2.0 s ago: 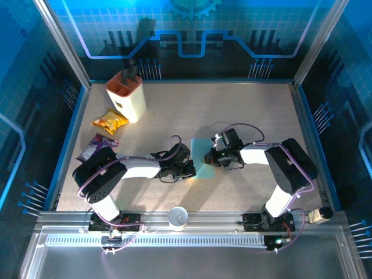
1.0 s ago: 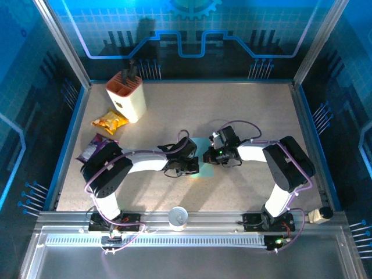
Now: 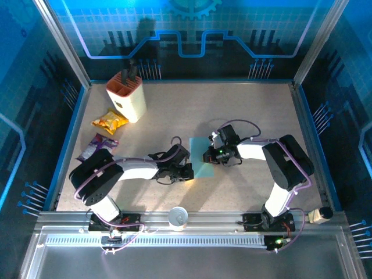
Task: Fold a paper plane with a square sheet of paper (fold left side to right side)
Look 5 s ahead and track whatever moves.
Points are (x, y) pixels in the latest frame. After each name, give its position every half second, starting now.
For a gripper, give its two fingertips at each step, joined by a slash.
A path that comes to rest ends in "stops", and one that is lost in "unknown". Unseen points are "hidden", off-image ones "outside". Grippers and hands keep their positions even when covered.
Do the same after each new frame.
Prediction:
light blue folded paper: (202, 157) (202, 157) (203, 156) (203, 156) (201, 156) (200, 156) (200, 152) (203, 142) (205, 133) (206, 125) (205, 120)
robot's left gripper: (192, 178)/(192, 178) (178, 168)/(186, 165) (187, 161)/(194, 158) (194, 157)/(197, 155) (194, 156)/(194, 156) (194, 154)/(194, 153) (191, 156)/(193, 155) (187, 162)/(191, 160) (178, 151)/(186, 147) (182, 139)/(186, 134) (198, 134)/(200, 131)
robot's right gripper: (204, 161)/(204, 161) (202, 151)/(212, 153) (208, 152)/(222, 155) (210, 155)/(224, 158) (206, 155)/(219, 160) (199, 154)/(210, 161) (195, 151)/(202, 158) (197, 154)/(199, 156) (202, 144)/(202, 144) (214, 125)/(214, 125) (209, 124)/(209, 124)

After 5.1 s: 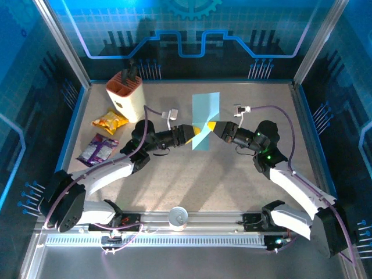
light blue folded paper: (205, 120) (202, 126) (174, 139) (166, 142) (175, 152) (183, 162) (187, 166) stops
robot's left gripper: (198, 133)/(200, 131) (194, 133)/(195, 133) (174, 146)/(175, 146) (166, 154)/(166, 154) (179, 168)/(180, 169) (190, 173)/(196, 174) (190, 162)/(202, 162) (167, 158)/(178, 152) (170, 165)/(180, 159) (176, 166)/(181, 164) (180, 164)/(180, 164)
robot's right gripper: (209, 124)/(209, 124) (214, 125)/(217, 126) (236, 136)/(257, 137) (248, 140)/(271, 140) (253, 140)/(277, 141) (244, 145)/(266, 145) (228, 150)/(242, 151) (204, 163)/(208, 164) (198, 163)/(201, 164) (198, 163)/(201, 164) (201, 161)/(204, 161)

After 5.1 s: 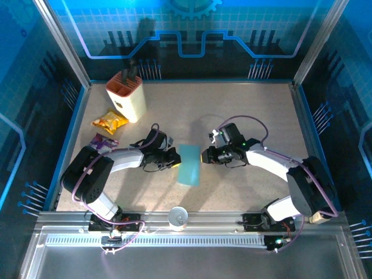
light blue folded paper: (189, 165) (195, 156) (195, 157) (194, 158) (194, 159) (194, 161) stops
robot's left gripper: (181, 163)/(181, 163) (188, 154)/(188, 153) (188, 155)/(188, 155) (188, 156)/(189, 156) (187, 157)/(189, 156) (180, 148)/(183, 147) (196, 154)/(196, 154) (194, 157)/(195, 157) stops
robot's right gripper: (202, 160)/(205, 160) (196, 169)/(203, 165) (187, 182)/(197, 170) (186, 180)/(191, 170) (189, 173)/(189, 173) (191, 175)/(191, 175) (191, 177)/(192, 177) (193, 177)/(193, 176) (198, 172)/(199, 172) (202, 170)/(202, 170) (203, 169)/(203, 169)

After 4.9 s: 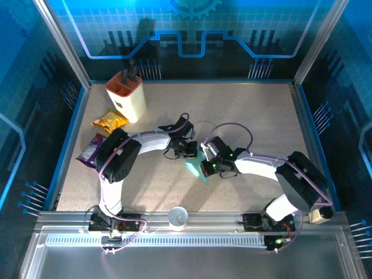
robot's left gripper: (195, 157)/(195, 157) (195, 157)/(195, 157) (195, 157)/(195, 157) (195, 157)/(195, 157) (194, 156)/(195, 156) (188, 150)/(188, 149) (193, 163)/(193, 163) (192, 167)/(193, 167) stops
robot's right gripper: (203, 169)/(203, 169) (204, 169)/(204, 169) (203, 168)/(204, 168) (203, 168)/(203, 168) (203, 169)/(204, 169) (201, 170)/(203, 169) (201, 169)/(203, 169) (201, 169)/(203, 169) (201, 169)/(203, 169) (205, 161)/(211, 160) (200, 173)/(202, 173)

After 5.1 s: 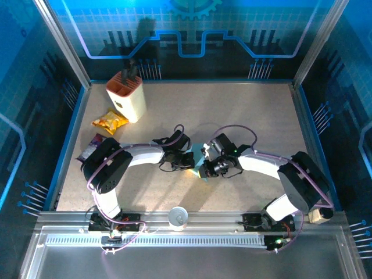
robot's right gripper: (200, 176)/(200, 176) (201, 179)/(202, 179) (201, 179)/(202, 179) (202, 179)/(203, 179) (206, 182)/(207, 182) (208, 180)/(209, 180) (201, 176)/(202, 176) (203, 177)/(204, 177) stops

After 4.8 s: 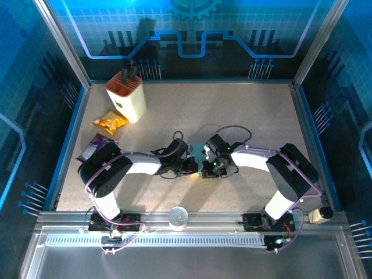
robot's left gripper: (197, 171)/(197, 171) (195, 169)/(196, 169) (181, 160)/(181, 160) (177, 156)/(178, 156) (192, 162)/(192, 162) (192, 167)/(193, 167) stops
robot's right gripper: (205, 177)/(205, 177) (206, 176)/(206, 176) (206, 176)/(206, 176) (206, 176)/(206, 176) (206, 176)/(206, 176) (206, 176)/(206, 176) (206, 176)/(206, 176) (200, 173)/(201, 173) (196, 172)/(196, 172) (198, 173)/(198, 173) (209, 181)/(210, 181)

